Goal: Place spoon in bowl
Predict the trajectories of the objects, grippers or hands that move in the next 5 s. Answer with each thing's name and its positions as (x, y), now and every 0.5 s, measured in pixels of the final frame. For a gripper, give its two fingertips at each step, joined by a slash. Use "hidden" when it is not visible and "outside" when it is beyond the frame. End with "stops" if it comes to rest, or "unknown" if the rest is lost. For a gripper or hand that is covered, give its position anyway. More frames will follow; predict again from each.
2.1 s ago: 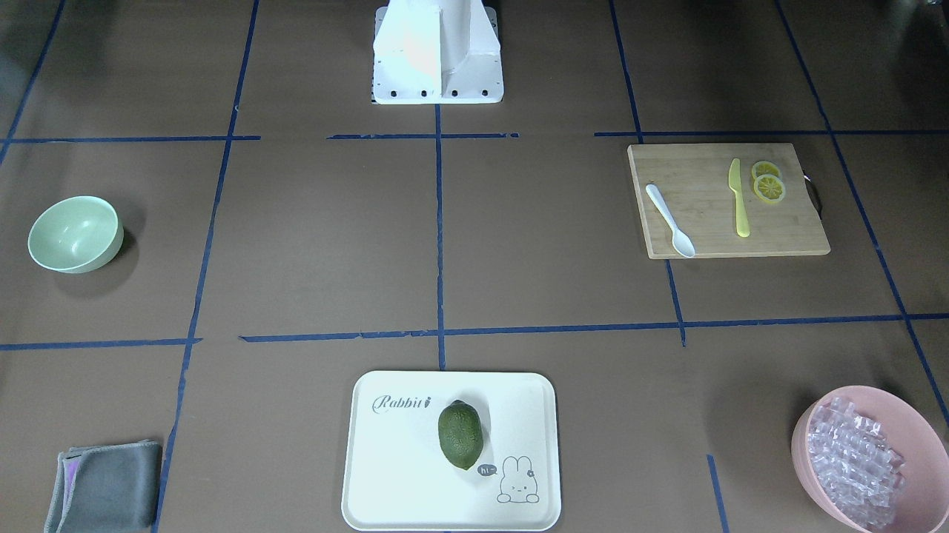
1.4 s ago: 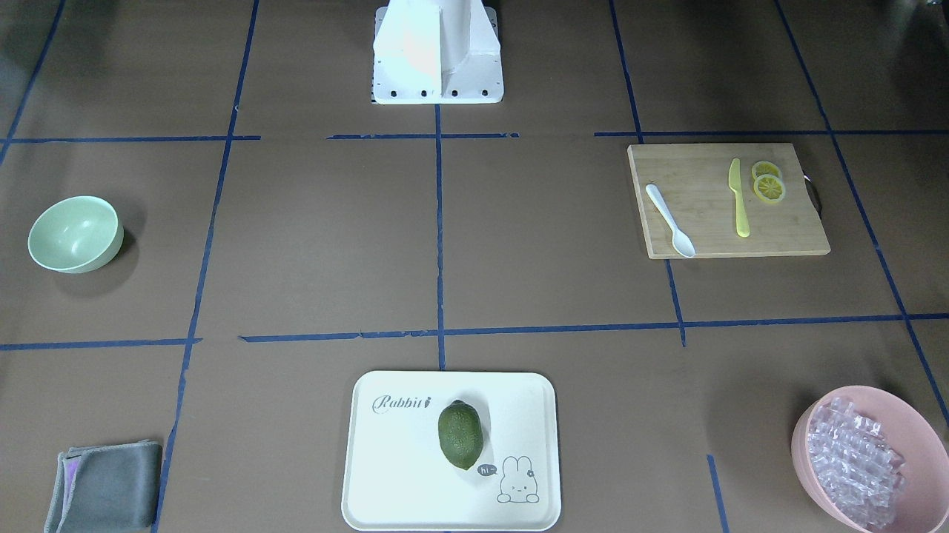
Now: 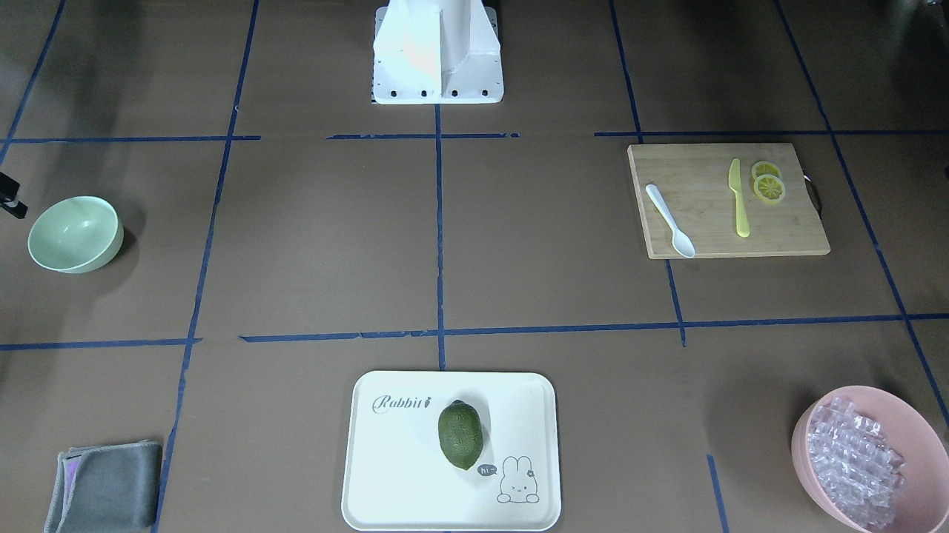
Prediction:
light green bowl: (76, 234) (76, 234) (77, 234) (78, 234) (120, 234) (183, 235) (285, 236) (403, 235) (449, 232) (442, 230) (439, 230)
robot's right gripper: (26, 216)/outside (45, 228)/outside (54, 233)/(7, 239) (57, 240)/(25, 244) (53, 237)/(51, 238) (111, 231)/(109, 231) (250, 240)/(248, 240) (390, 233)/(388, 233) (422, 225)/(420, 225) (409, 223)/(406, 223) (416, 226)/(388, 223)

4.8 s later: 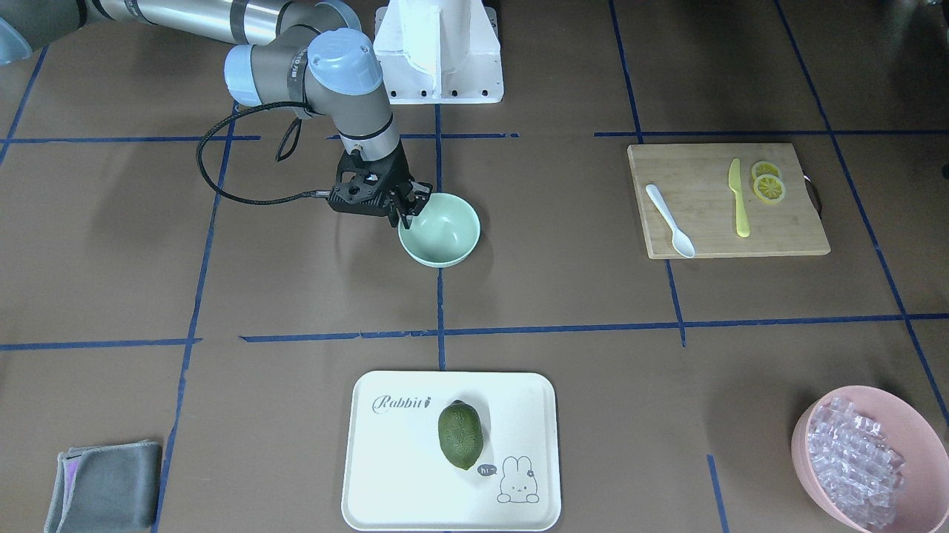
robot's left gripper: outside/(948, 174) outside/(933, 180) outside/(929, 204) outside/(927, 212) outside/(899, 212) (884, 203)/(830, 199) (799, 193)/(749, 198) (718, 191)/(673, 200) (697, 207)/(653, 216) (688, 217)/(647, 225) (681, 216)/(648, 222)
robot's right gripper: (409, 224)/(402, 223) (411, 230)/(364, 225) (311, 260)/(255, 260) (133, 277)/(71, 289) outside outside outside stops

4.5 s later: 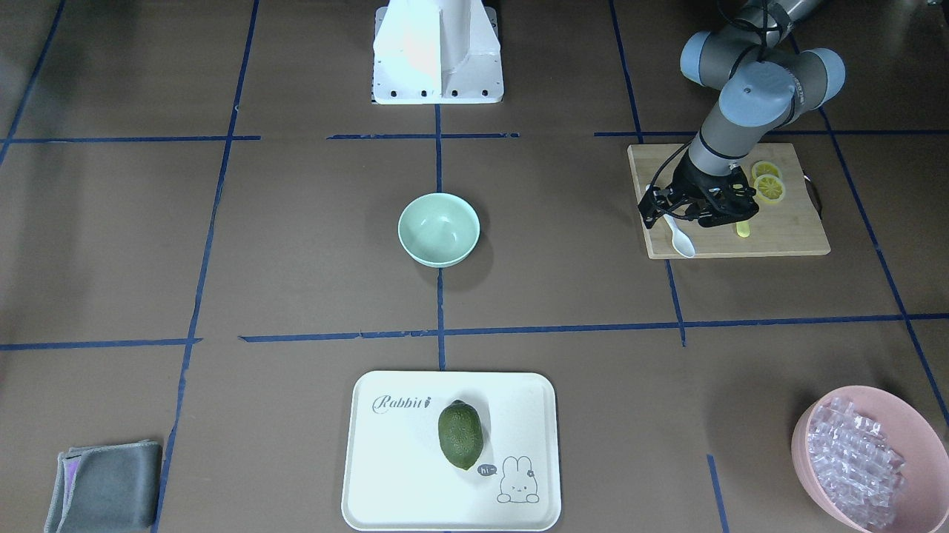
white plastic spoon: (670, 222) (670, 222) (670, 222) (669, 222) (663, 222) (656, 222) (626, 216) (563, 202) (516, 203) (476, 209) (452, 213)
robot's left gripper: (689, 218)/(647, 226) (681, 216)/(648, 222) (679, 217)/(654, 222) (676, 219)/(659, 222) (671, 220)/(663, 222) (666, 218)/(658, 219) (630, 220)/(621, 218) (558, 202)/(550, 197) (529, 197)/(522, 191) (492, 209)/(486, 203) (462, 215)/(456, 208)

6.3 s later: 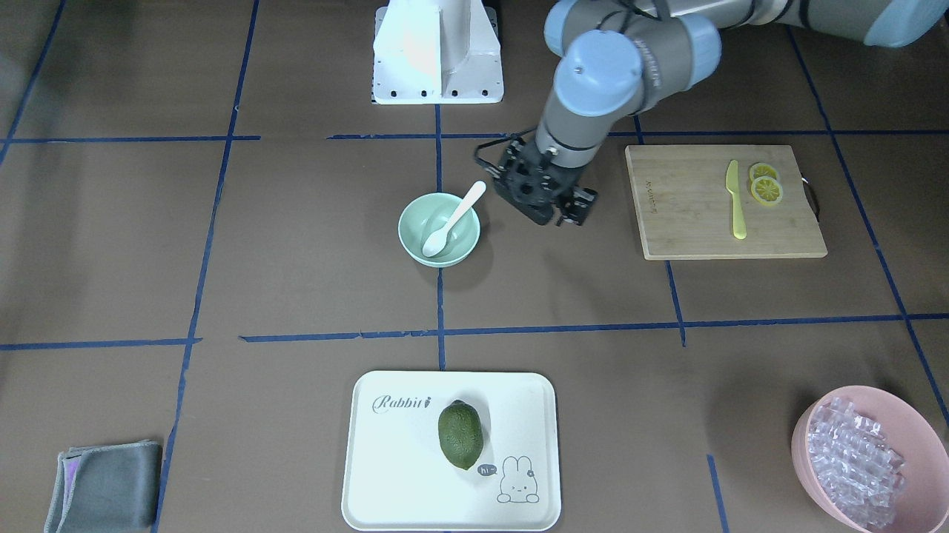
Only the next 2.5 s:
robot's left gripper: (558, 222)/(515, 190) (712, 258)/(655, 238) (901, 251)/(836, 237) outside/(945, 193) outside outside

